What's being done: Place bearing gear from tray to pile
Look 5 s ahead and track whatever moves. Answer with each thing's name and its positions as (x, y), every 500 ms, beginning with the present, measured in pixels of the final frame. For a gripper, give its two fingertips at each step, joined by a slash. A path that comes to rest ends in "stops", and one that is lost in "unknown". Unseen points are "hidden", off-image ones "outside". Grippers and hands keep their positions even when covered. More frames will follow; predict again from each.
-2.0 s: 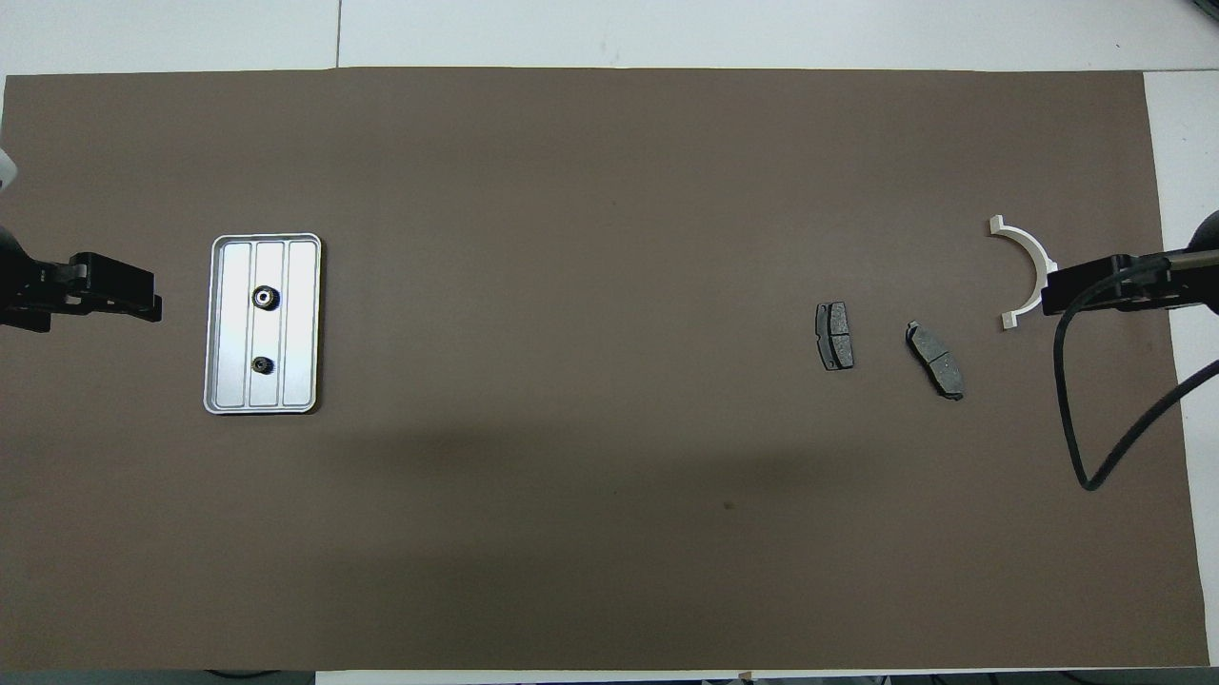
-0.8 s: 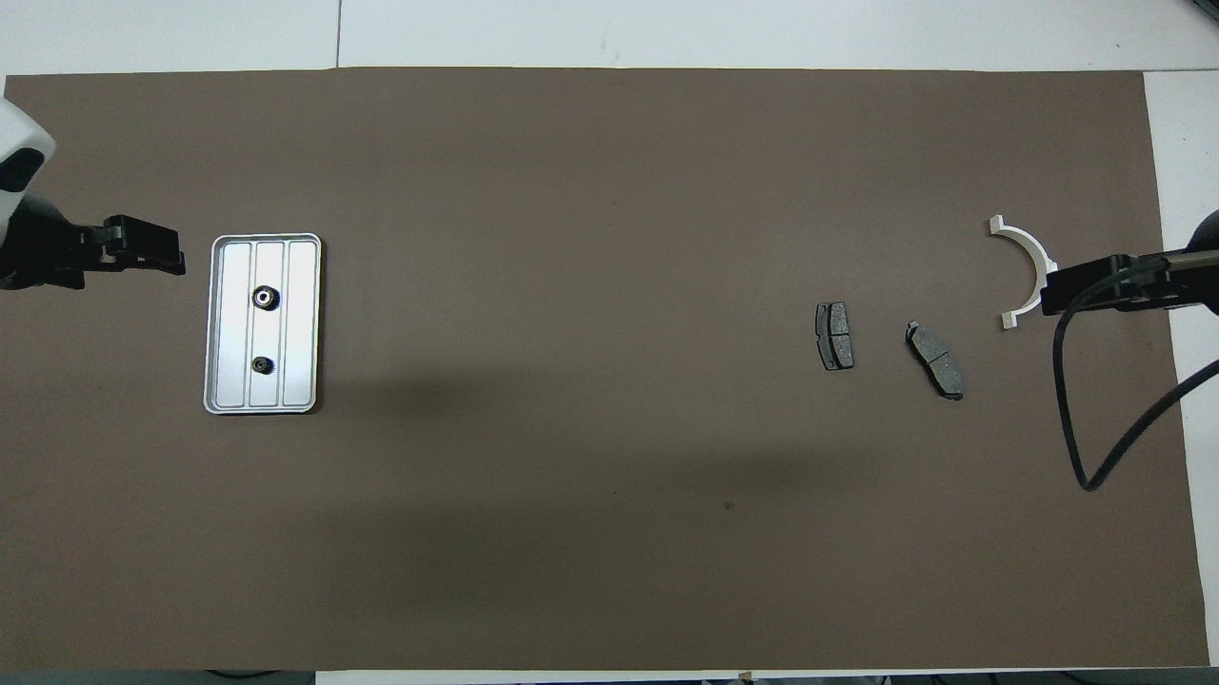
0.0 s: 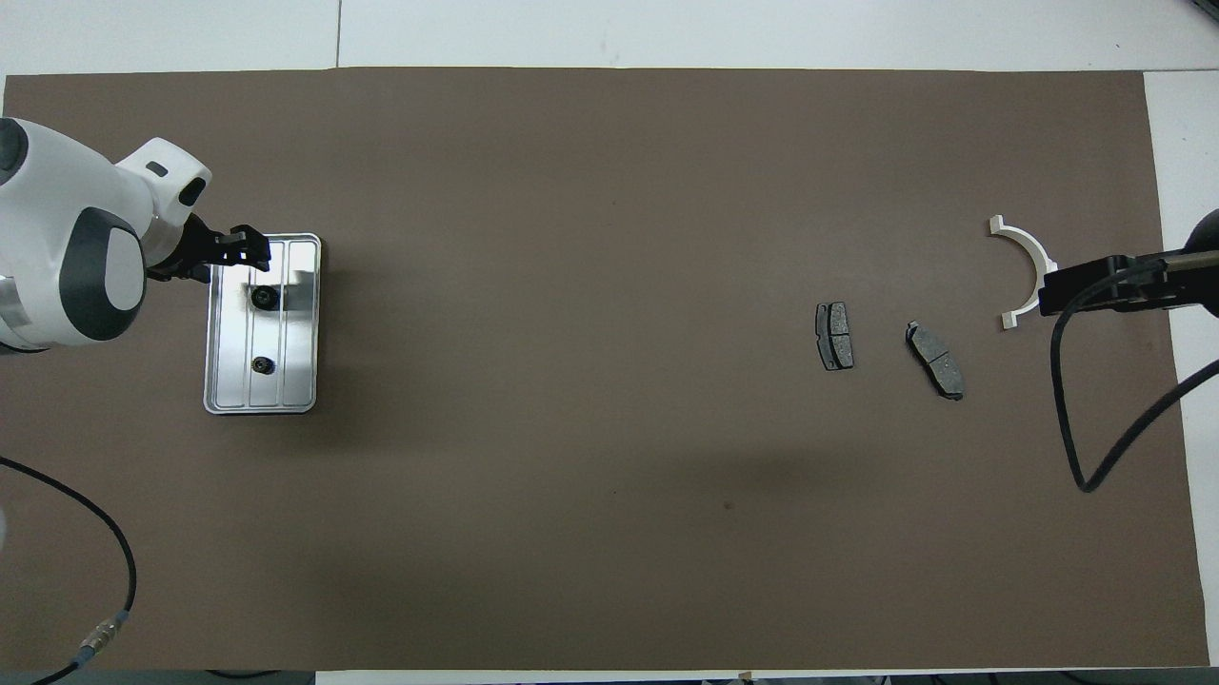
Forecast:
larger black bearing gear: (267, 297) (267, 297) (285, 288) (377, 256) (514, 282) (533, 309) (537, 314) (537, 314) hidden hidden hidden
robot's left gripper: (266, 269)/(218, 279) (282, 289)/(236, 299) (275, 291)/(252, 297) (460, 256)/(436, 268) (547, 298)/(526, 310) (550, 303)/(515, 321) (416, 317)/(346, 330) (265, 350)/(199, 353) (268, 359)/(225, 362) (272, 360)/(230, 364) (272, 363)/(237, 366)
robot's right gripper: (1166, 297)/(1051, 302) (1167, 298)/(1053, 303) (1176, 298)/(1062, 301) (1186, 298)/(1071, 300) (1187, 298)/(1072, 300) (1174, 303)/(1060, 306) (959, 320)/(861, 309) (705, 345)/(630, 319) (587, 334)/(522, 306) (570, 320)/(510, 294) (567, 327)/(514, 305)

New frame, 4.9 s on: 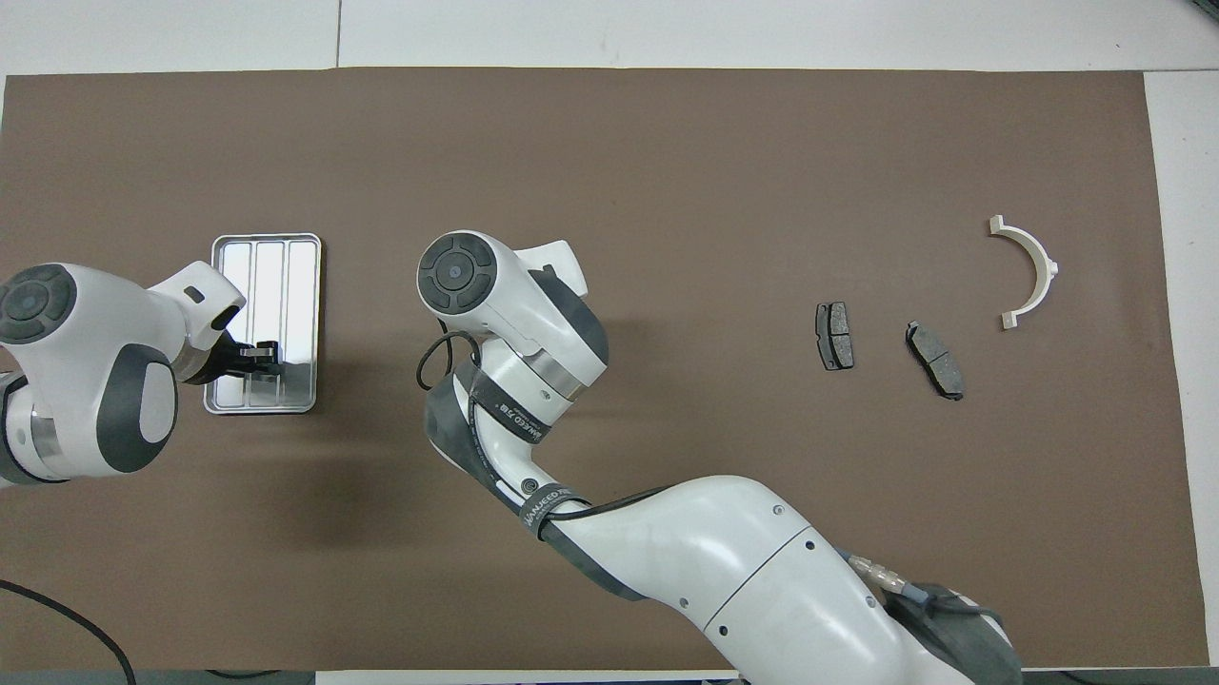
smaller black bearing gear: (263, 363) (263, 363) (260, 359) (264, 311) (388, 300) (507, 304) hidden hidden hidden (509, 299) hidden
robot's left gripper: (271, 363)/(238, 366) (267, 363)/(249, 364) (241, 351)/(223, 353) (265, 316)/(245, 321) (434, 300)/(416, 308) (540, 292)/(525, 299) (528, 287)/(513, 295) (519, 291)/(500, 301) (356, 247)/(282, 276) (166, 303)/(68, 328) (169, 312)/(71, 333)
robot's right gripper: (567, 328)/(510, 305) (566, 326)/(518, 306) (552, 319)/(529, 310) (572, 306)/(550, 297) (806, 213)/(774, 213) (955, 182)/(928, 187) (932, 204)/(908, 209) (918, 209)/(895, 214) (908, 219)/(839, 225) (679, 301)/(604, 280) (575, 336)/(512, 311)

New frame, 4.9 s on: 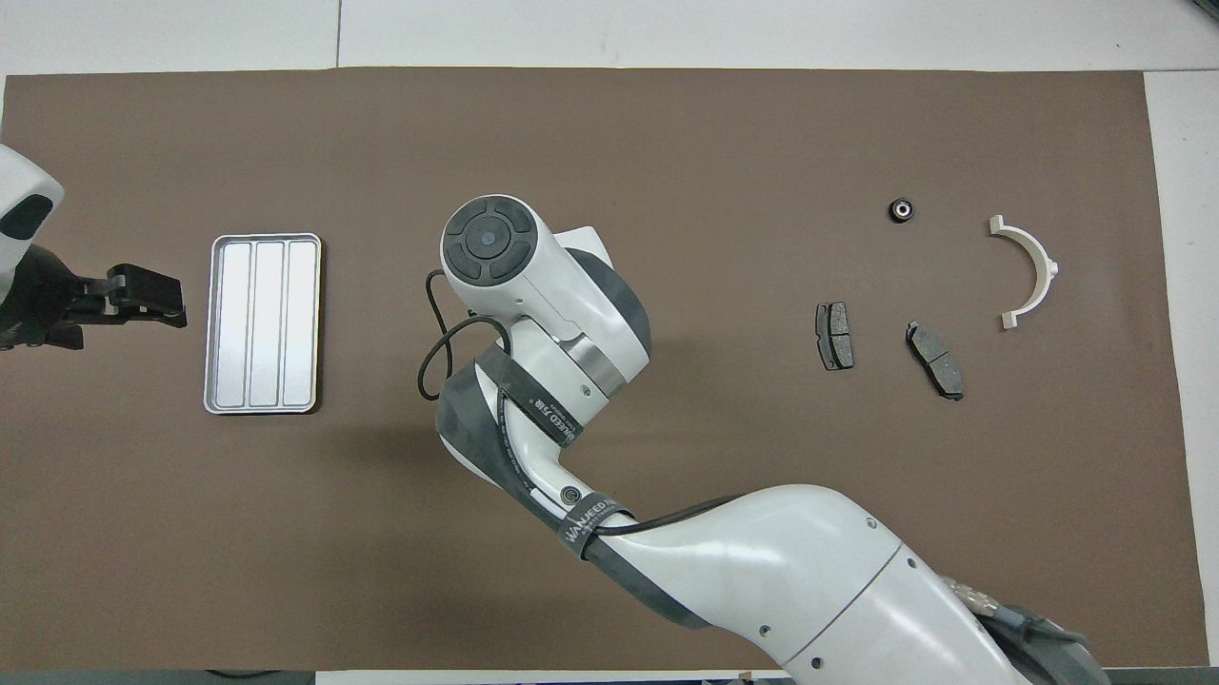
robot's left gripper: (173, 314)/(75, 336) (177, 314)/(80, 333) (161, 334)/(58, 353) stops
robot's right gripper: (580, 337)/(516, 312) (557, 340)/(498, 317) (553, 335)/(495, 312) (557, 326)/(502, 303) (537, 314)/(514, 304) (534, 310)/(520, 304) (691, 219)/(674, 218) (824, 183)/(807, 185) (831, 203)/(815, 205) (874, 189)/(807, 196) (915, 175)/(841, 180)

